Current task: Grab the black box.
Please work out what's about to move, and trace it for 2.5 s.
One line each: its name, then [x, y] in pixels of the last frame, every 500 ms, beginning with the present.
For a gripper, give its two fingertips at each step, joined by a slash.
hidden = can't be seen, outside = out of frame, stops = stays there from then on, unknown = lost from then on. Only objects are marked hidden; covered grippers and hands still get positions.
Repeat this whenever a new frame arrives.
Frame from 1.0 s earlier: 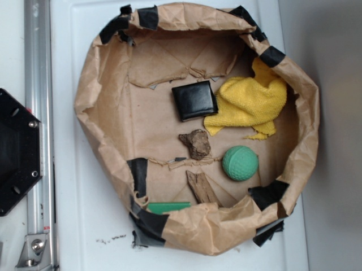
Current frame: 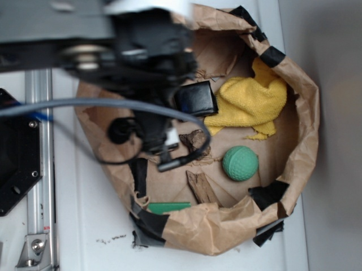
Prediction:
brown rock: [196, 143] [196, 143] [196, 143] [201, 143] [218, 141] [217, 140]
black robot gripper: [173, 137]/[164, 63] [181, 135]/[170, 62] [193, 140]/[188, 73] [192, 139]/[189, 77] [197, 130]/[187, 67] [198, 128]/[186, 63]

